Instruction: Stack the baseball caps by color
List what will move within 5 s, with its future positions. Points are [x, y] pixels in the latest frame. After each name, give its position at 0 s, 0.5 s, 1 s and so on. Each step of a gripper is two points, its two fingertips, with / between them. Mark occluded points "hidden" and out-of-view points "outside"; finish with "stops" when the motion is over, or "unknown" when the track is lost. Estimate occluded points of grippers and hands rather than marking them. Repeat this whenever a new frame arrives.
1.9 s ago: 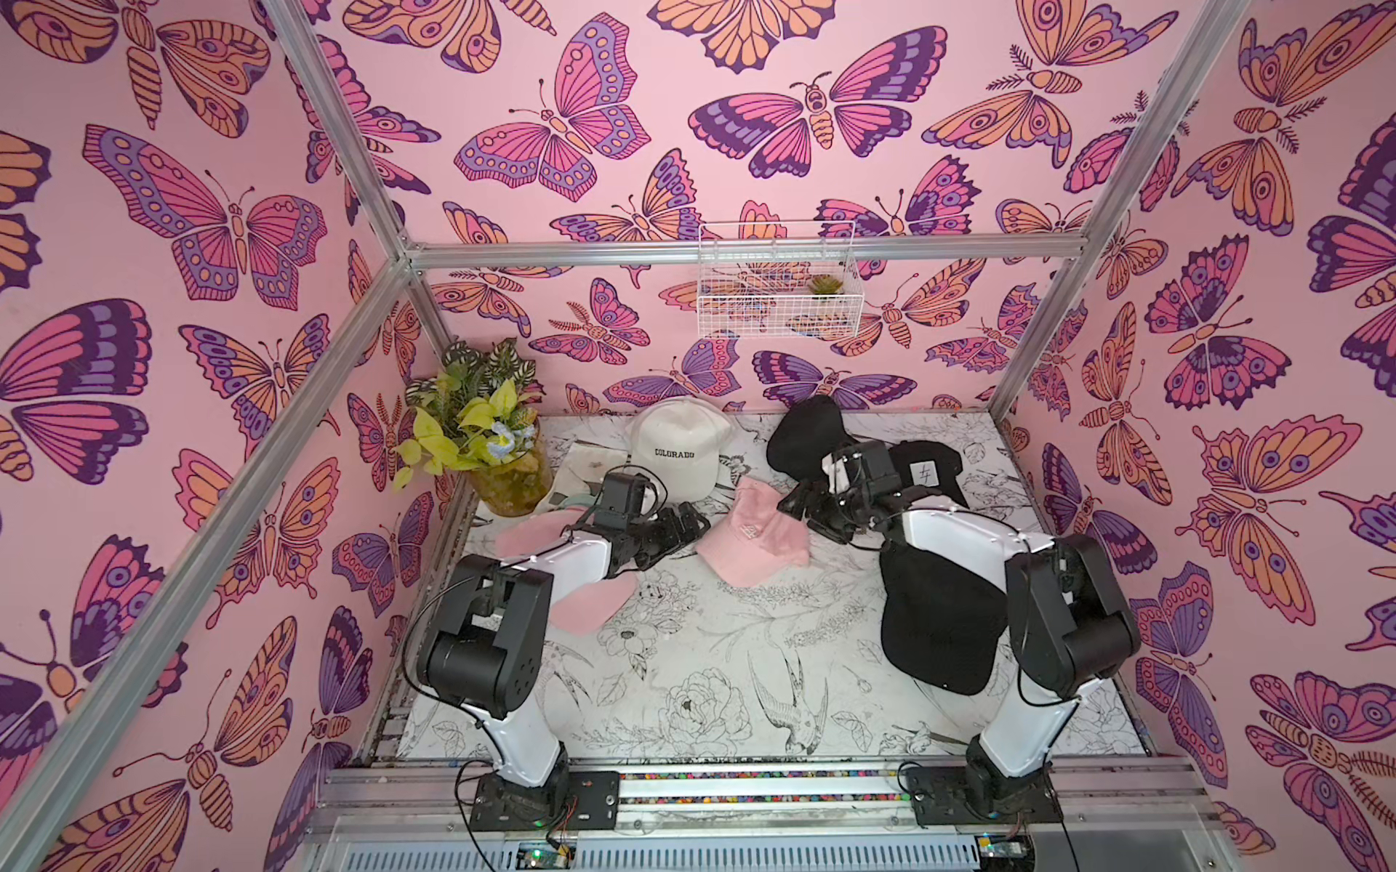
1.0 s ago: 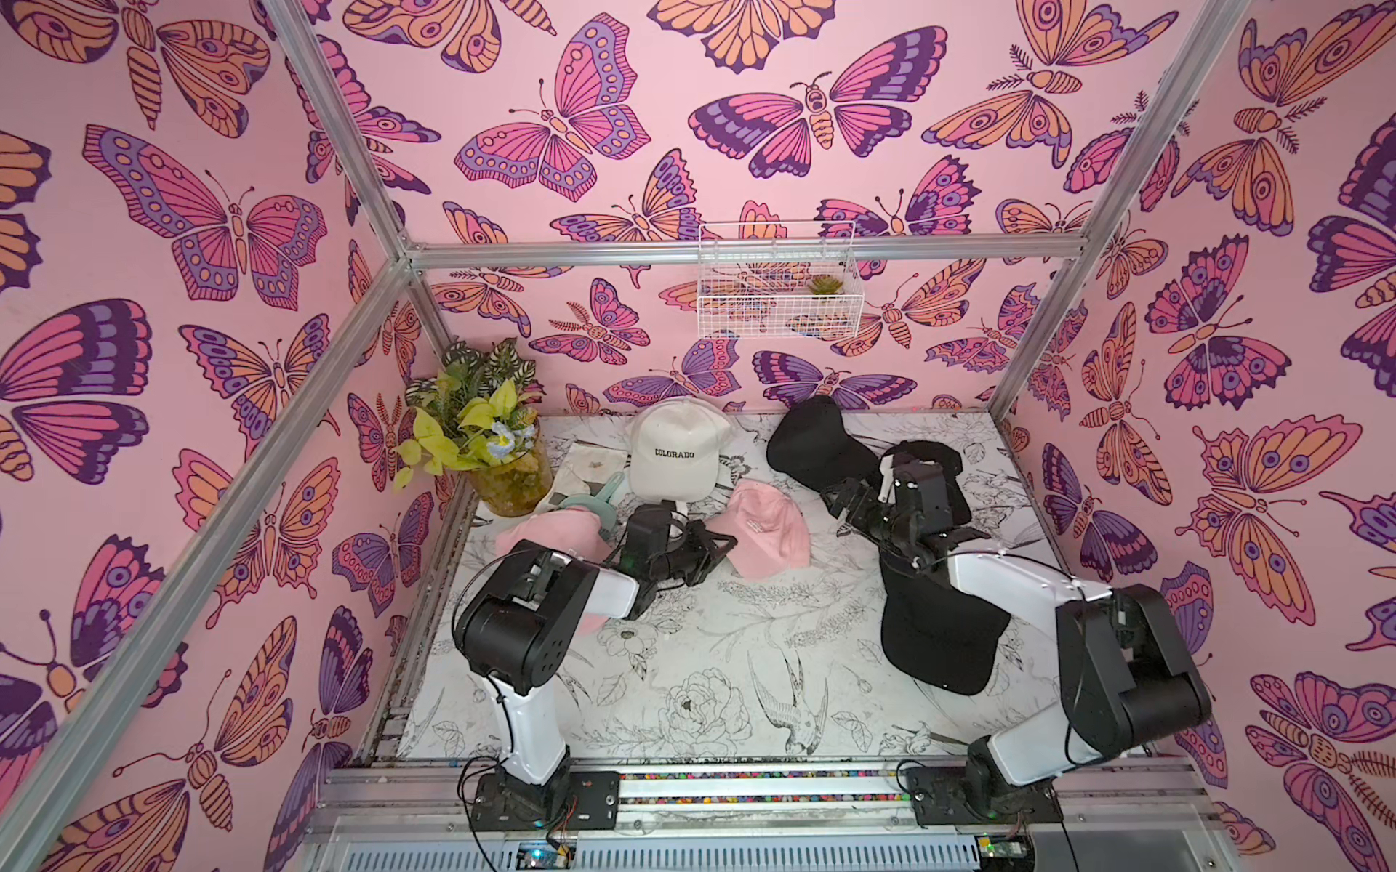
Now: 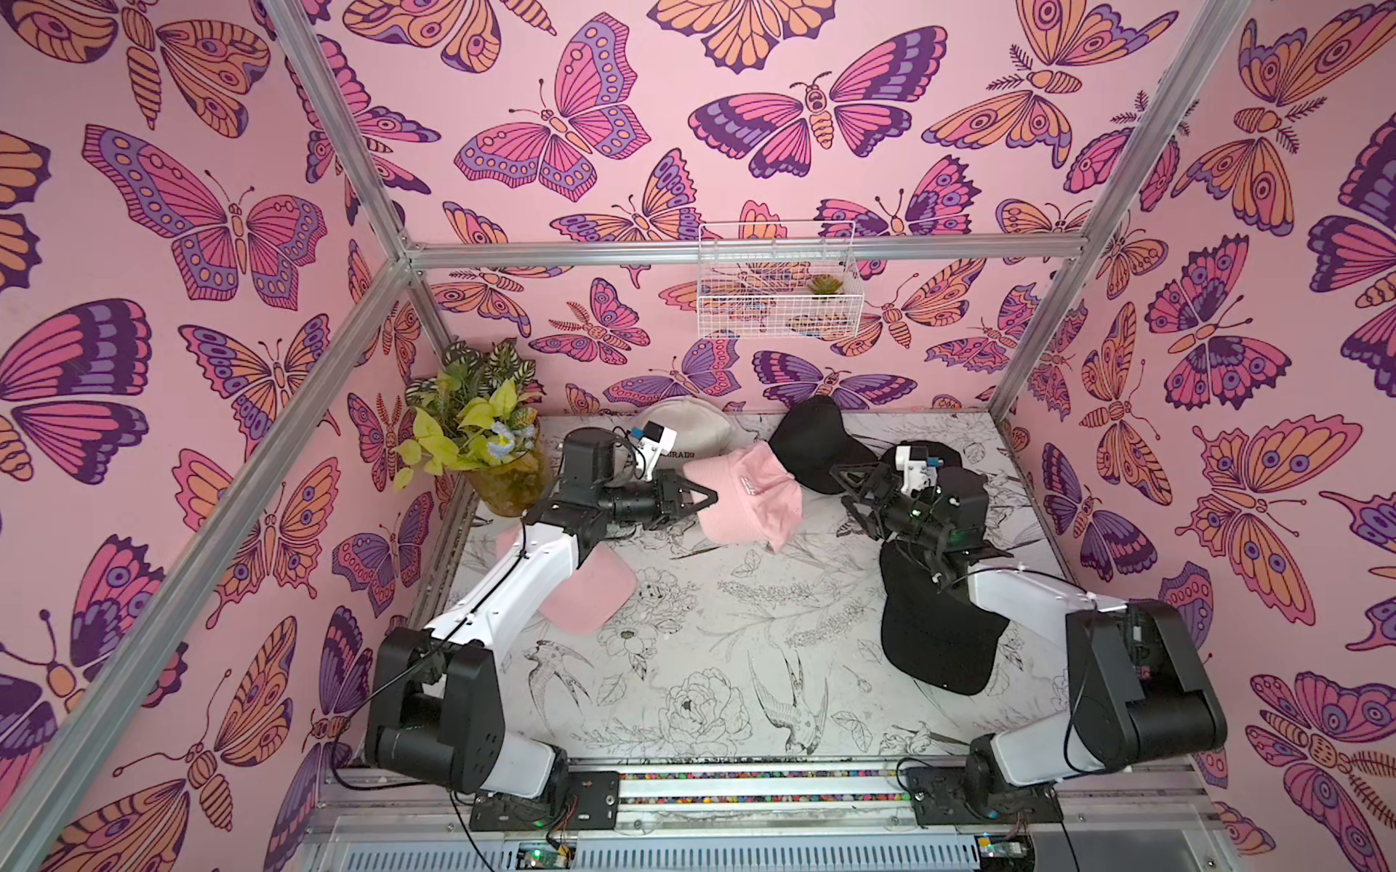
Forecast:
pink baseball cap: [744, 497] [751, 500] [755, 501] [754, 497] [752, 500] [751, 506] [749, 512] [764, 524] [787, 570] [796, 626] [794, 634]
robot's left gripper: [715, 498]/[716, 497] [723, 500]/[724, 500] [725, 501]/[726, 500] [722, 503]/[723, 502] [714, 502]/[715, 501] [700, 507]/[701, 506] [699, 517]/[699, 516] [666, 529]/[678, 509] [638, 497]/[672, 485] [711, 519]/[736, 553] [753, 560]/[761, 608]
robot's right gripper: [832, 470]/[843, 499] [798, 480]/[808, 508] [785, 460]/[782, 482] [792, 462]/[788, 475] [790, 475]/[790, 476] [796, 480]/[796, 481] [797, 487]/[797, 487] [805, 468]/[806, 468] [775, 547]/[775, 544] [794, 622]/[792, 619] [796, 633]/[793, 629]

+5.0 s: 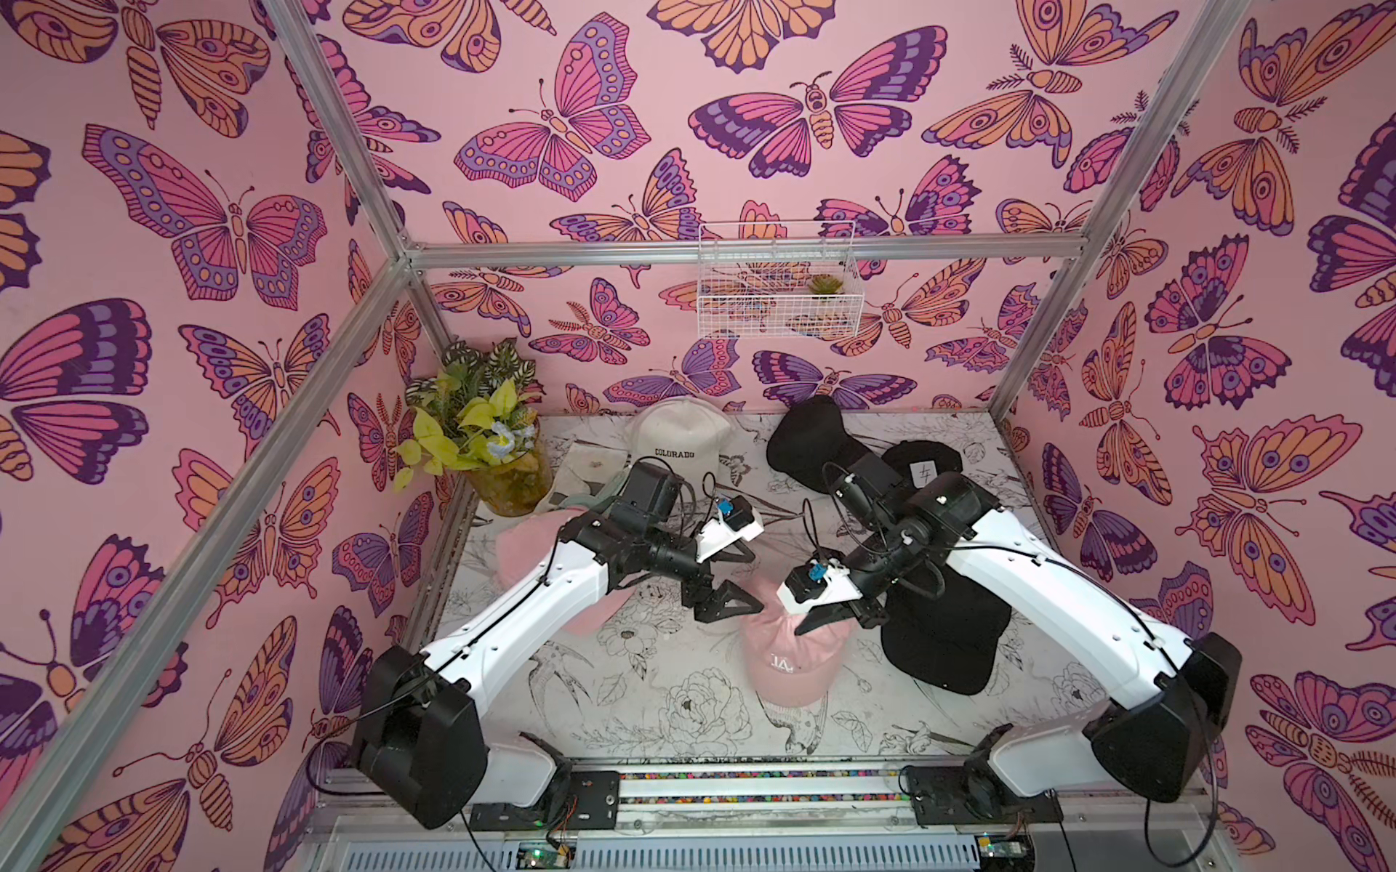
pink baseball cap: [794, 634] [785, 606] [777, 578] [775, 554] [759, 549] [755, 542] [754, 548] stops
robot's left gripper: [753, 560]/[761, 608] [760, 589]/[760, 591] [744, 560]/[745, 562] [744, 511]/[745, 511] [726, 508]/[727, 509] [681, 508]/[719, 505] [681, 535]/[718, 524] [710, 527]/[744, 515] [698, 525]/[731, 510] [654, 513]/[695, 494] [627, 576]/[666, 541]
robot's right gripper: [796, 633]/[793, 629] [794, 623]/[792, 619] [802, 564]/[801, 562] [795, 517]/[795, 516] [789, 520]/[794, 520] [788, 500]/[827, 503] [787, 502]/[819, 517] [757, 499]/[785, 517] [759, 490]/[786, 511] [809, 465]/[848, 482] [834, 493]/[879, 502]

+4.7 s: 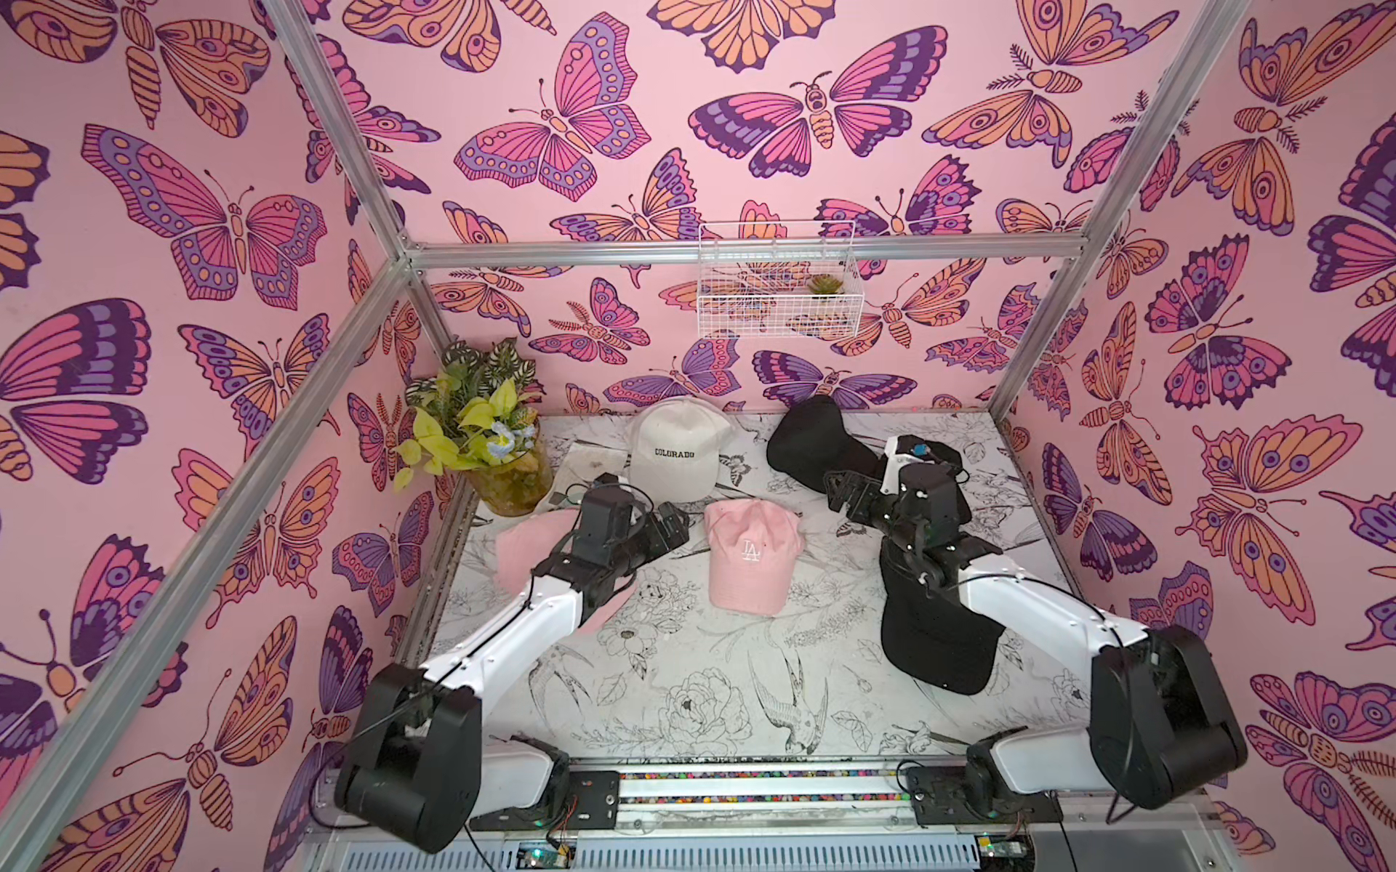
pink baseball cap: [565, 569] [565, 569] [564, 567] [563, 565] [562, 553] [566, 535] [607, 502] [690, 490] [696, 501] stops
robot's left gripper: [644, 541]/[686, 517] [614, 610]/[643, 565] [616, 635]/[629, 587] [617, 616]/[628, 573] [606, 608]/[610, 592] [596, 591]/[597, 588] [625, 531]/[627, 529] [680, 506]/[682, 505] [676, 477]/[677, 477] [646, 515]/[670, 497] [626, 550]/[650, 522]
robot's right gripper: [827, 476]/[870, 490] [836, 495]/[881, 503] [837, 492]/[884, 500] [839, 493]/[885, 502] [841, 495]/[888, 505] [840, 497]/[886, 508] [835, 495]/[879, 506] [837, 463]/[865, 479] [825, 461]/[840, 479] [822, 463]/[834, 484] [815, 467]/[827, 491]

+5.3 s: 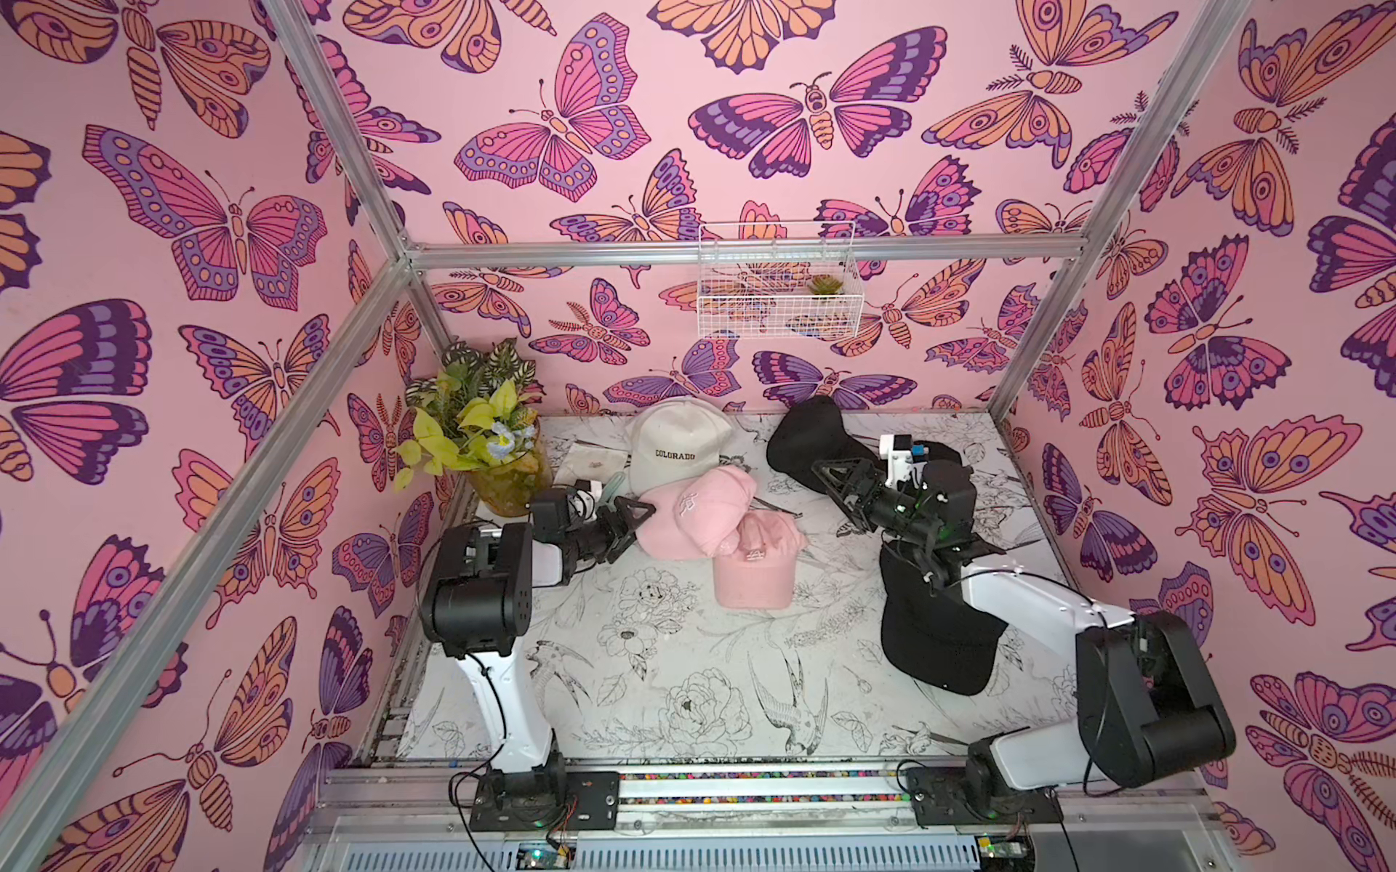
pink baseball cap: [696, 512] [696, 512] [700, 519] [706, 492] [712, 465] [724, 457] [733, 461] [733, 477] [735, 481] [737, 486] [758, 477]
robot's left gripper: [639, 534]/[655, 509] [651, 520]/[656, 502] [657, 512]/[658, 511] [648, 462]/[648, 460] [657, 449]/[657, 448] [673, 444]/[673, 442] [683, 445]/[683, 444] [686, 467]/[686, 465] [687, 469]/[687, 468] [690, 471]/[690, 469] [669, 483]/[682, 463]
robot's right gripper: [815, 465]/[829, 489] [815, 468]/[829, 492] [814, 468]/[828, 493] [813, 467]/[827, 492] [792, 450]/[793, 477] [783, 438]/[777, 464] [770, 440]/[766, 464] [779, 436]/[774, 451] [777, 444]/[775, 454] [774, 452]/[774, 454] [762, 439]/[764, 438]

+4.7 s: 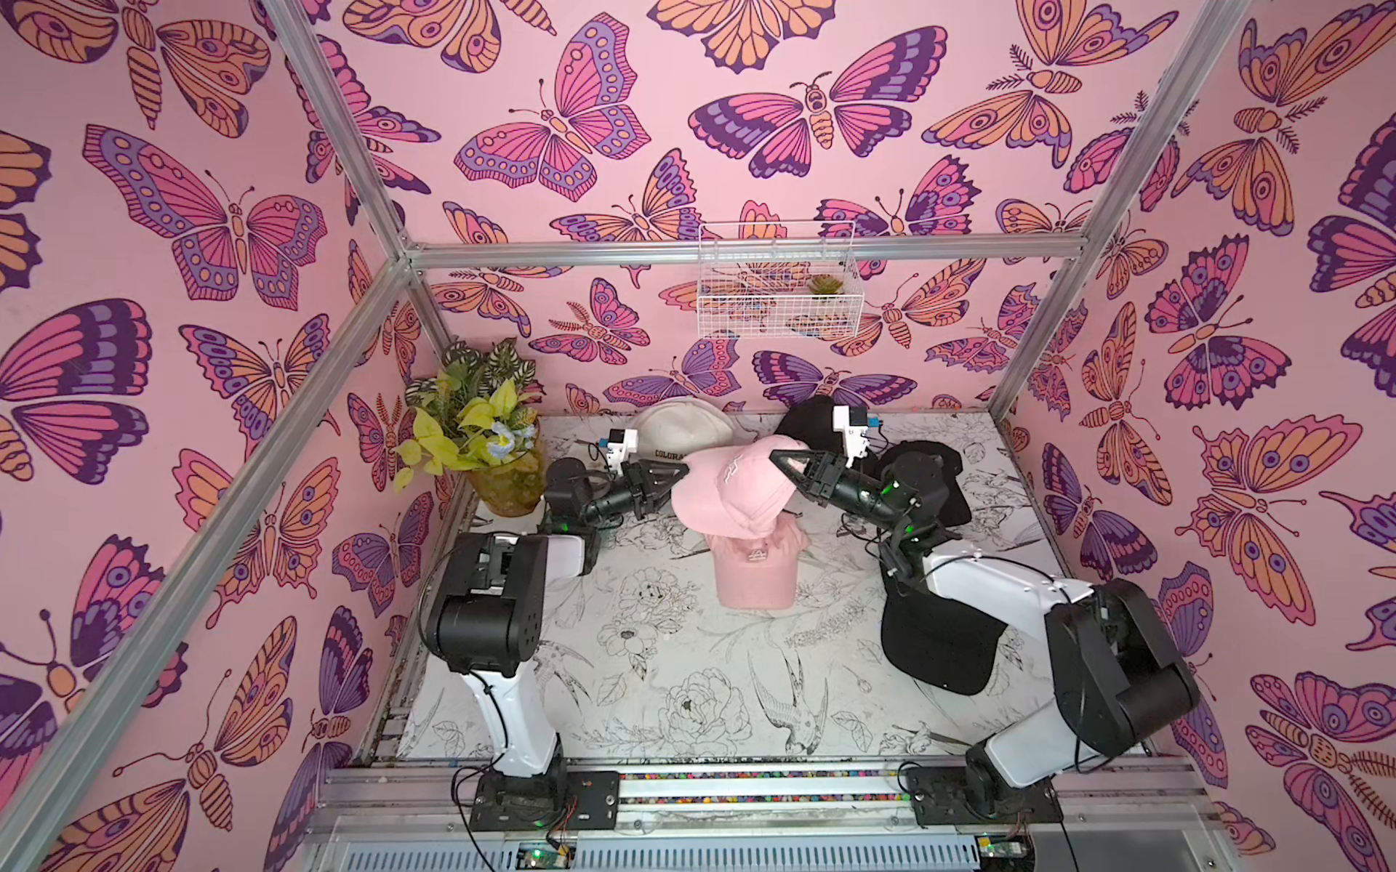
pink baseball cap: [737, 488] [772, 469] [776, 543] [773, 589] [776, 612] [761, 610] [739, 599] [754, 571] [762, 550] stops
robot's left gripper: [688, 477]/[688, 468] [650, 468]/[677, 459] [689, 476]/[713, 517] [739, 530]/[747, 587] [763, 565]/[761, 608] [755, 585]/[755, 587] [744, 560]/[744, 562] [736, 537]/[736, 539] [730, 495]/[731, 495] [730, 501]/[731, 502] [720, 509]/[722, 509]
robot's right gripper: [771, 455]/[772, 456] [764, 448]/[767, 445] [770, 557]/[769, 551] [795, 618]/[792, 611] [789, 627]/[785, 621] [801, 627]/[793, 611] [796, 616]/[791, 602] [804, 569]/[803, 566] [798, 521]/[799, 519] [796, 515]/[798, 514] [786, 510]/[788, 510]

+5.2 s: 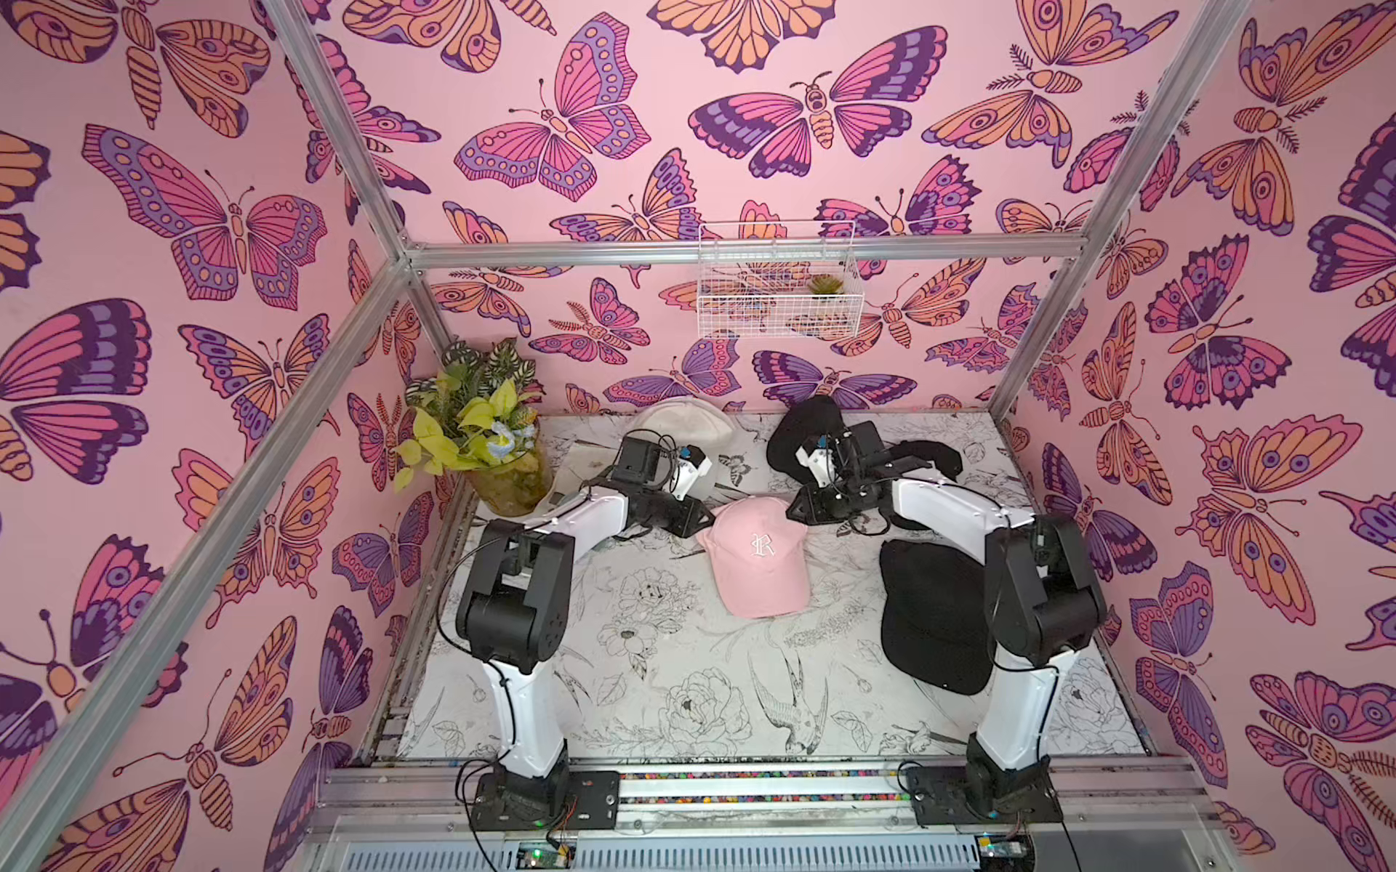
pink baseball cap: [755, 556] [755, 556] [755, 556] [755, 556] [757, 552] [757, 552] [771, 536] [785, 521] [793, 506] [798, 495] [798, 495]
pink baseball cap: [757, 554] [757, 554] [759, 554] [761, 554] [761, 547] [761, 547] [775, 532] [790, 517] [797, 502] [803, 490] [803, 490]
plain black baseball cap: [820, 445] [820, 445] [820, 445] [820, 445] [820, 445] [820, 445] [852, 434] [883, 423] [880, 435] stops
robot's left gripper: [708, 517]/[715, 520] [649, 521]/[696, 515] [709, 573]/[747, 562] [714, 587]/[738, 579] [699, 575]/[737, 562] [703, 578]/[743, 561] [726, 570]/[762, 551] [752, 541]/[785, 520] [763, 509]/[797, 489] [757, 521]/[798, 507] [807, 584]/[849, 574]
robot's right gripper: [787, 514]/[800, 514] [808, 517]/[851, 517] [786, 563]/[815, 562] [783, 568]/[808, 569] [825, 490]/[856, 504] [831, 478]/[852, 503] [840, 453]/[840, 455] [891, 443]/[893, 445] [886, 453]/[896, 463] [932, 446]/[963, 468] [969, 517]/[993, 552]

